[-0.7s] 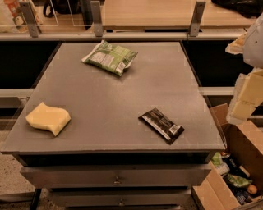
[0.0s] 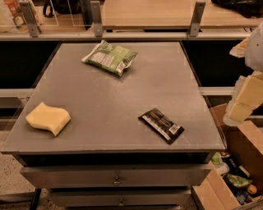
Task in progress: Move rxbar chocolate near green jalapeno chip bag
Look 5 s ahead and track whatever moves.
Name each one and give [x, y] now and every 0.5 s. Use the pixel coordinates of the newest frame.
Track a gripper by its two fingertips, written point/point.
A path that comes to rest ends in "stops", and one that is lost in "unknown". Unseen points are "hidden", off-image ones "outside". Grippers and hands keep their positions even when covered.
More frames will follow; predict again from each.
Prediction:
robot gripper with cream fingers: [228, 122]/[231, 52] [214, 129]/[223, 66] [200, 135]/[214, 79] [188, 140]/[206, 88] [181, 142]/[198, 89] [175, 143]/[190, 90] [166, 147]/[184, 94] [161, 147]/[178, 102] [157, 143]/[170, 109] [156, 137]/[163, 114] [157, 133]/[162, 116]

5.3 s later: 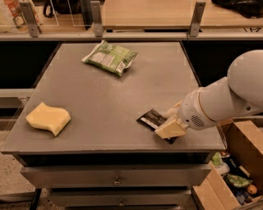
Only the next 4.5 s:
dark brown rxbar chocolate bar: [160, 126] [158, 119] [152, 103] [144, 93] [133, 89] [121, 88] [112, 85] [108, 82] [109, 78] [111, 74]
robot gripper with cream fingers: [157, 133]/[162, 116] [155, 125]/[160, 108] [150, 110]/[155, 93] [142, 99]/[146, 84] [131, 95]/[135, 80] [119, 93]/[123, 79] [111, 90]/[115, 77] [106, 87]/[110, 73] [107, 82]/[111, 69] [109, 78]/[114, 66]

